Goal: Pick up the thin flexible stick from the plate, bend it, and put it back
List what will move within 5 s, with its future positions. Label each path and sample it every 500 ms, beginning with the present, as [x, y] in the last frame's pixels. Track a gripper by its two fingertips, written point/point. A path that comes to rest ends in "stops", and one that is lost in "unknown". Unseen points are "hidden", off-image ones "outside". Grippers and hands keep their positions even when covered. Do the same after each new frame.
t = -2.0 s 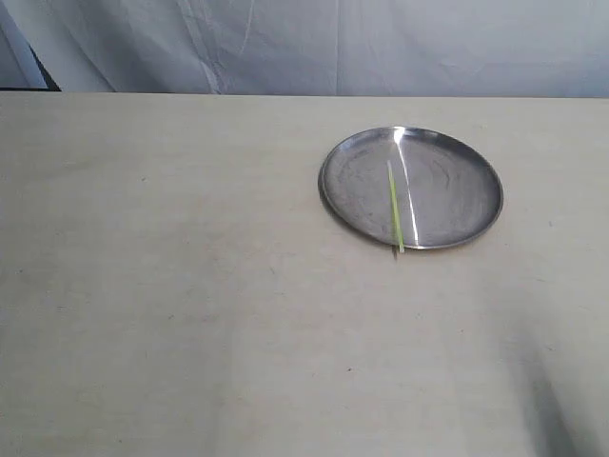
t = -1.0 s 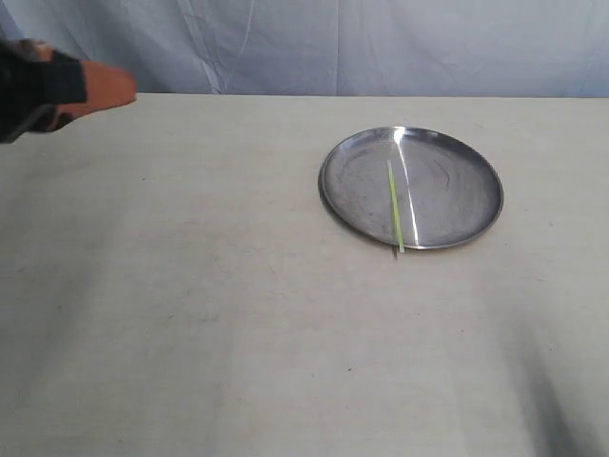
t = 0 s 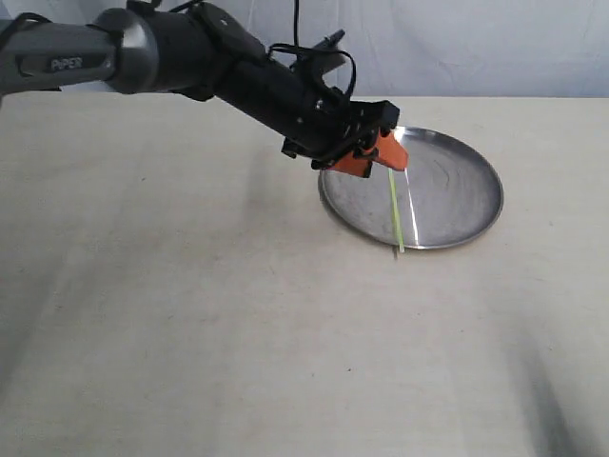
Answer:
thin green glow stick: [395, 207] [395, 207] [395, 207] [395, 207] [395, 207] [396, 207] [397, 207] [404, 207] stops
robot's left gripper: [374, 172]/[408, 164] [370, 236]/[407, 224] [393, 266]/[430, 254] [394, 256]/[432, 244] [396, 256]/[434, 242] [404, 259]/[442, 244] [410, 265]/[447, 250] [418, 262]/[437, 253] [422, 252]/[444, 245] [388, 184]/[411, 183] [393, 213]/[435, 214]

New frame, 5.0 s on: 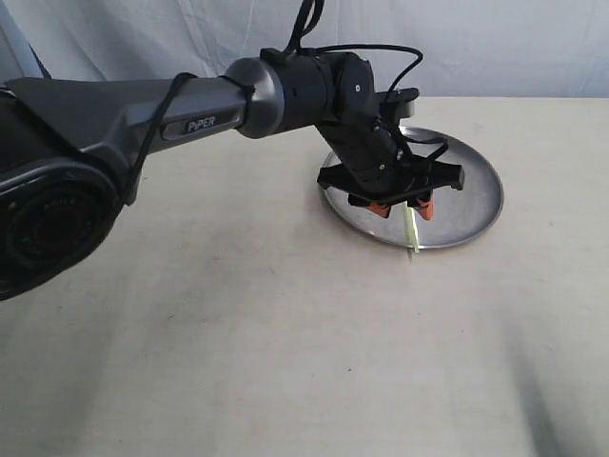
thin green glow stick: [408, 207] [408, 207] [408, 207] [408, 207] [412, 193] [416, 180] [420, 160] [424, 112] [375, 172] [410, 192] [432, 190]
robot's left gripper: [393, 213]/[435, 214] [401, 224]/[443, 225] [400, 219]/[440, 224] [391, 228]/[430, 235] [395, 235]/[416, 240] [402, 237]/[407, 238] [405, 191]/[409, 192] [389, 148]/[394, 150] [324, 222]/[328, 225] [337, 254]/[340, 259] [355, 259]/[359, 264]

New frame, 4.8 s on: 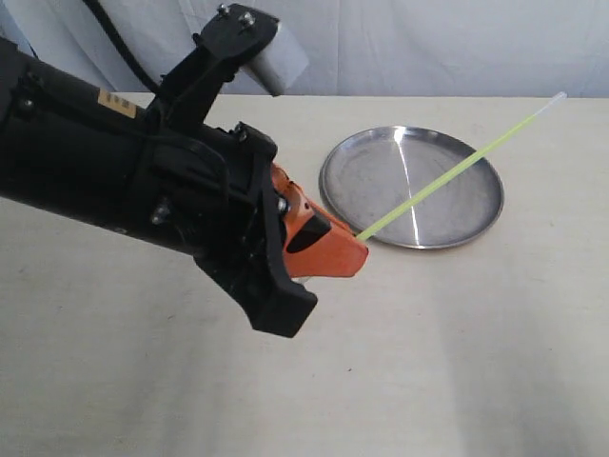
thin green glow stick: [433, 187] [431, 194] [433, 183] [435, 193] [439, 202] [453, 199] [457, 195] [440, 205] [421, 209] [409, 214] [401, 221]
robot's left gripper: [356, 254]/[360, 259] [355, 260]/[359, 266] [356, 250]/[360, 256] [356, 253]/[360, 258] [361, 260]/[364, 266] [394, 244]/[398, 250] [406, 185]/[411, 189] [401, 129]/[407, 131] [391, 110]/[397, 112] [389, 110]/[395, 111] [392, 116]/[398, 117]
robot's right gripper: outside [537, 151]/[540, 160] [500, 120]/[513, 156] [488, 109]/[506, 147] [493, 124]/[495, 127] [497, 128]/[499, 131] [498, 139]/[500, 141] [473, 159]/[476, 160] [459, 165]/[462, 165] [446, 175]/[448, 174] [440, 177]/[442, 175]

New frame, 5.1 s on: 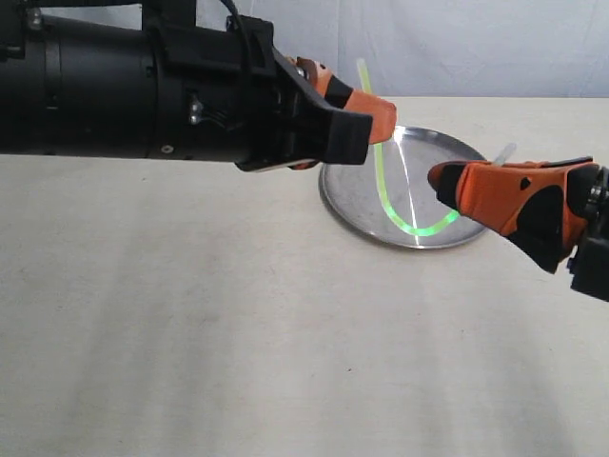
thin green glow stick: [400, 222] [393, 236] [387, 248] [380, 253] [372, 256] [370, 252] stops
robot's left gripper: [395, 123]/[400, 124] [403, 146]/[409, 148] [407, 155]/[412, 157] [408, 162]/[414, 164] [406, 190]/[411, 193] [403, 194]/[408, 197] [402, 192]/[407, 195] [404, 202]/[409, 205] [404, 209]/[409, 212] stops
robot's right gripper: [438, 178]/[441, 177] [416, 202]/[418, 199] [412, 219]/[414, 215] [390, 261]/[392, 255] [351, 259]/[353, 253] [333, 255]/[335, 249] [339, 242]/[341, 237] stops

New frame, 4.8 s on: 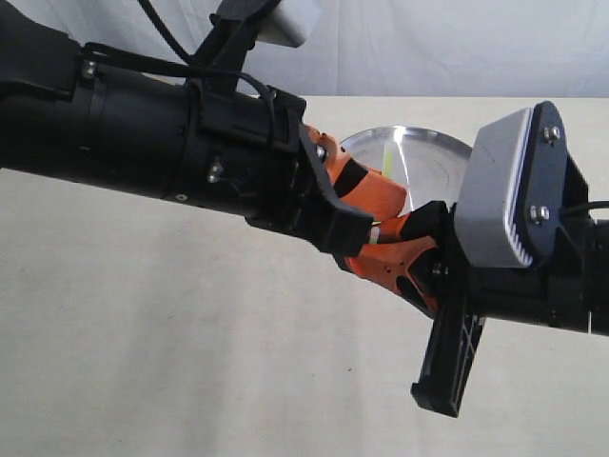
thin green glow stick: [369, 249] [369, 249] [369, 249] [364, 248] [348, 244] [361, 234] [370, 212] [363, 218] [356, 226] [340, 227] [329, 224]
robot's left gripper: [402, 210]/[407, 213] [401, 210]/[406, 214] [400, 211]/[404, 214] [400, 213]/[405, 216] [357, 176]/[361, 178] [334, 196]/[339, 198] [330, 216]/[334, 218] [334, 227]/[338, 230] [339, 218]/[343, 221] [330, 197]/[334, 200] [325, 190]/[329, 193]
robot's right gripper: [339, 244]/[341, 238] [339, 244]/[341, 239] [340, 244]/[342, 239] [340, 242]/[342, 237] [347, 231]/[349, 226] [366, 189]/[369, 185] [361, 125]/[364, 122] [331, 125]/[334, 123] [309, 151]/[312, 150] [302, 153]/[305, 151] [296, 155]/[299, 154]

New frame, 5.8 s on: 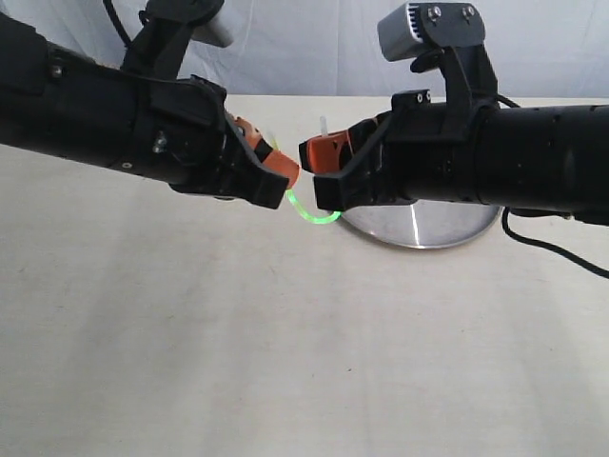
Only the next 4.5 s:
thin green glow stick: [315, 218] [290, 204] [309, 205] [362, 204] [414, 203] [435, 202] [434, 205] stops
robot's left gripper: [292, 172]/[296, 175] [235, 163]/[244, 166] [202, 153]/[251, 175] [195, 157]/[207, 162] [181, 158]/[193, 163] [180, 158]/[193, 162] [124, 83]/[125, 83] [110, 130]/[110, 130] stops
robot's right gripper: [297, 155]/[300, 153] [293, 156]/[296, 155] [346, 140]/[349, 139] [395, 119]/[397, 119] [419, 126]/[461, 115] [460, 87]/[495, 78] [505, 56]/[505, 56] [498, 166]/[498, 166] [563, 127]/[563, 127] outside

